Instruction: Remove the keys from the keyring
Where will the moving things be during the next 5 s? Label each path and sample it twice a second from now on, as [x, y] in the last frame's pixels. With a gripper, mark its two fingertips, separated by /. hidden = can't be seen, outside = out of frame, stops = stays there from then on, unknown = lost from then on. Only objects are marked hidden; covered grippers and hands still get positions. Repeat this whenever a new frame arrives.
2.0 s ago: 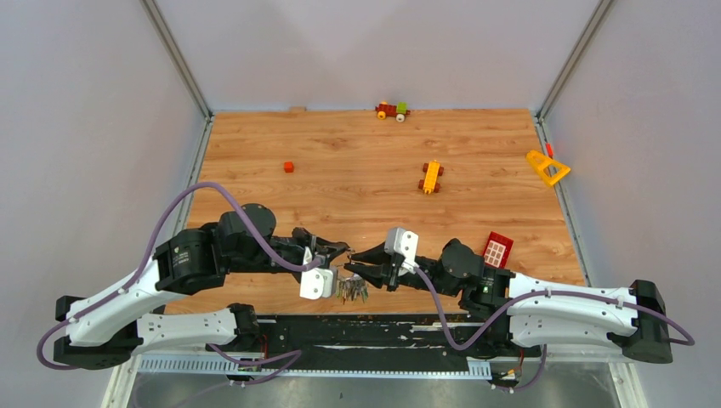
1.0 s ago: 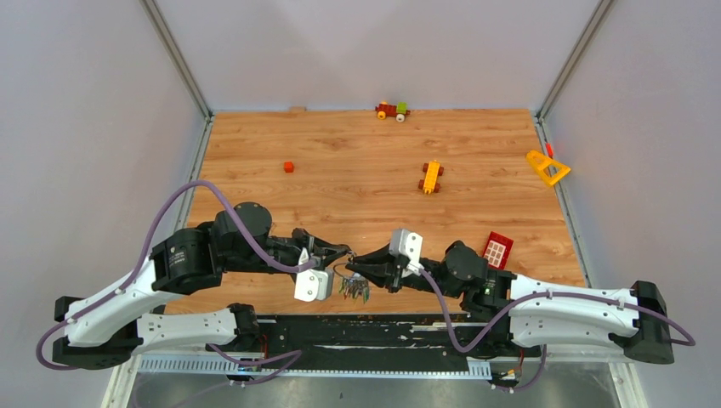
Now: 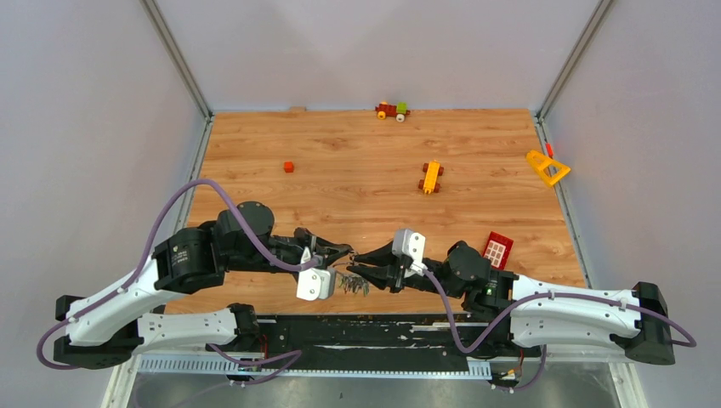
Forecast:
keyring with keys: [351, 278] [352, 278] [353, 281] [355, 272] [365, 255] [375, 245] [376, 236] [377, 242] [377, 244] [375, 240] [383, 240]
robot's left gripper: [348, 252]/[348, 252] [349, 253]/[349, 253] [348, 252]/[348, 252] [342, 247]/[342, 247] [345, 240]/[346, 250] [353, 231]/[359, 262] [359, 210]/[373, 239] [373, 214]/[382, 234] [381, 217]/[390, 242] [386, 225]/[393, 255] [377, 212]/[390, 240]
robot's right gripper: [347, 266]/[349, 258] [349, 264]/[351, 258] [350, 262]/[351, 258] [351, 251]/[352, 248] [360, 237]/[362, 234] [373, 211]/[375, 207] [375, 210]/[377, 206] [376, 208]/[378, 205] [375, 213]/[377, 209] stops

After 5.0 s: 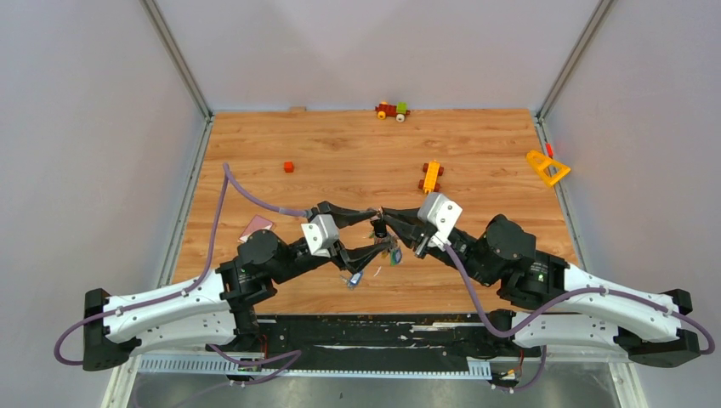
keyring with keys: [384, 240] [375, 241] [383, 243] [385, 245] [385, 247] [380, 252] [375, 266] stops
robot's left gripper: [377, 212]/[390, 240] [381, 215]/[393, 241] [387, 227]/[387, 227] [380, 228]/[380, 228] [381, 221]/[381, 221] [380, 227]/[380, 227] [377, 233]/[377, 233] stops
robot's right gripper: [379, 213]/[381, 210] [377, 216]/[379, 212] [379, 217]/[381, 213] [381, 216]/[384, 213] [384, 218]/[386, 215] [384, 224]/[386, 220] [376, 236]/[380, 229] [375, 243]/[380, 233] [373, 244]/[378, 234] stops

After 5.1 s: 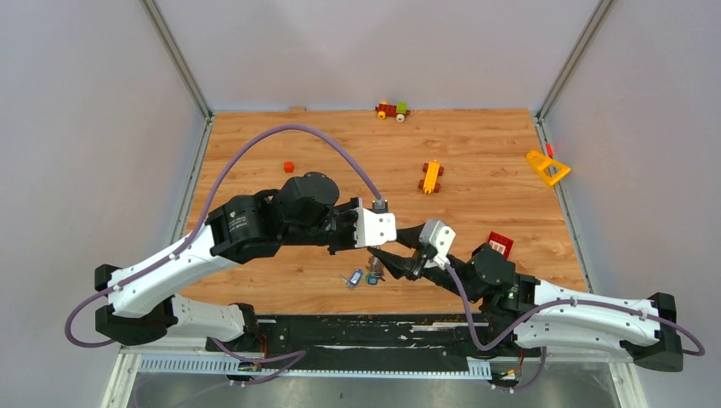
keyring with keys: [375, 265] [370, 264] [372, 259] [374, 257] [377, 255] [376, 259] [376, 259] [377, 257] [386, 250] [391, 251] [396, 252]
robot's right gripper: [369, 247]/[378, 230] [369, 245]/[380, 228] [372, 233]/[378, 225] [372, 236]/[382, 223] [373, 236]/[381, 225] [374, 232]/[381, 223] [376, 227]/[378, 225] [378, 227]/[380, 225] [387, 225]/[389, 223] [393, 226]/[395, 224] [397, 226]/[399, 224]

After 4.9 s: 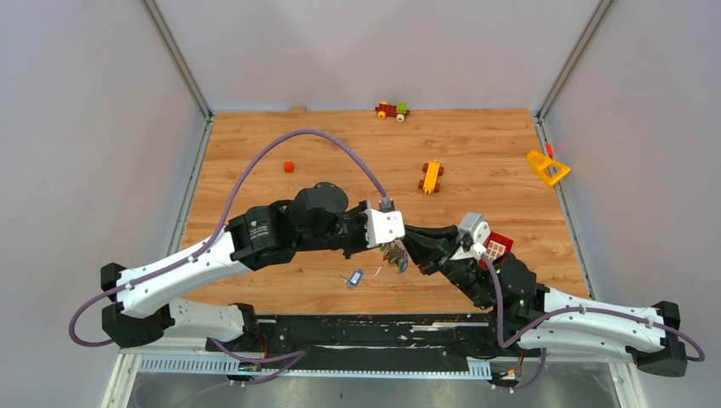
keyring with keys: [394, 251] [402, 253] [412, 248] [433, 238] [420, 250] [408, 264] [403, 277] [402, 283] [401, 282] [400, 275] [398, 273]
robot's left gripper: [386, 235]/[386, 235] [390, 240]/[390, 240] [389, 257]/[389, 257] [357, 266]/[358, 271] [357, 251]/[367, 270] [380, 256]/[385, 277] [390, 270]/[392, 282] [392, 280]/[392, 280] [383, 277]/[383, 277] [368, 255]/[368, 255] [367, 266]/[367, 266]
robot's right gripper: [396, 226]/[398, 224] [403, 230]/[404, 228] [408, 221]/[410, 220] [433, 213]/[436, 212] [420, 227]/[422, 225] [406, 249]/[407, 246] [399, 262]/[400, 258] [398, 264]/[398, 261] [407, 259]/[408, 256] [409, 253]/[410, 250] [402, 251]/[403, 249]

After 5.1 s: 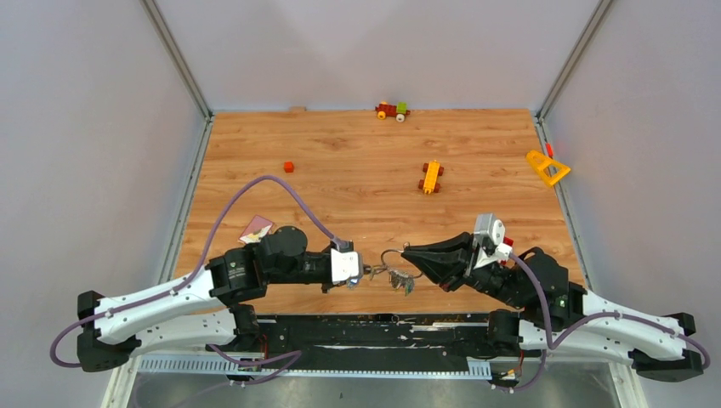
keyring with keys: [398, 273] [398, 271] [398, 274] [399, 273] [399, 272] [401, 269] [390, 270] [337, 252] [356, 271] [373, 280] [344, 256]
robot's left gripper: [369, 271]/[369, 271] [384, 278]/[384, 280] [385, 277]/[385, 282] [386, 281]/[386, 282] [381, 280]/[381, 280] [363, 260]/[363, 260] [356, 243]/[356, 243] [358, 226]/[358, 226] [357, 236]/[357, 236] [354, 241]/[354, 241] [349, 247]/[349, 247]
robot's right gripper: [402, 251]/[404, 248] [400, 250]/[401, 248] [401, 250]/[402, 247] [402, 249]/[403, 247] [405, 249]/[406, 246] [407, 248]/[408, 245] [403, 253]/[404, 248] [381, 262]/[389, 246] [361, 263]/[369, 242] [359, 264]/[365, 245] [351, 269]/[356, 248]

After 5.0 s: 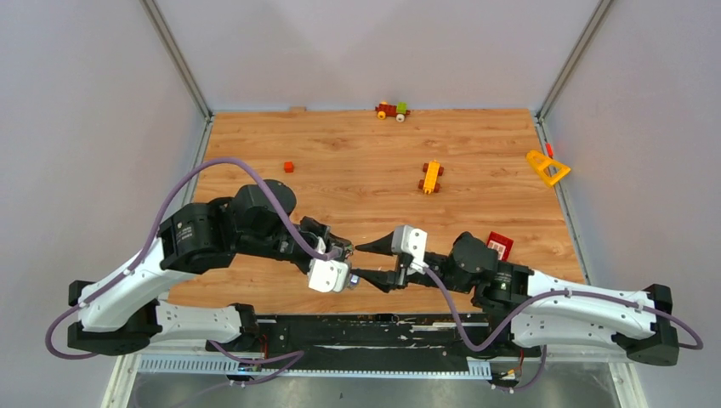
keyring with keys: [341, 254] [363, 295] [347, 279] [341, 277] [352, 290] [345, 278] [345, 283] [352, 284] [351, 285] [351, 292] [342, 290]
robot's right gripper: [350, 269]/[354, 248] [336, 273]/[338, 257] [336, 277]/[338, 258] [335, 269]/[336, 260] [336, 270]/[337, 262] [341, 269]/[342, 260] [341, 266]/[342, 261] [340, 266]/[342, 257] [340, 268]/[342, 257] [340, 277]/[340, 265] [340, 275]/[340, 267]

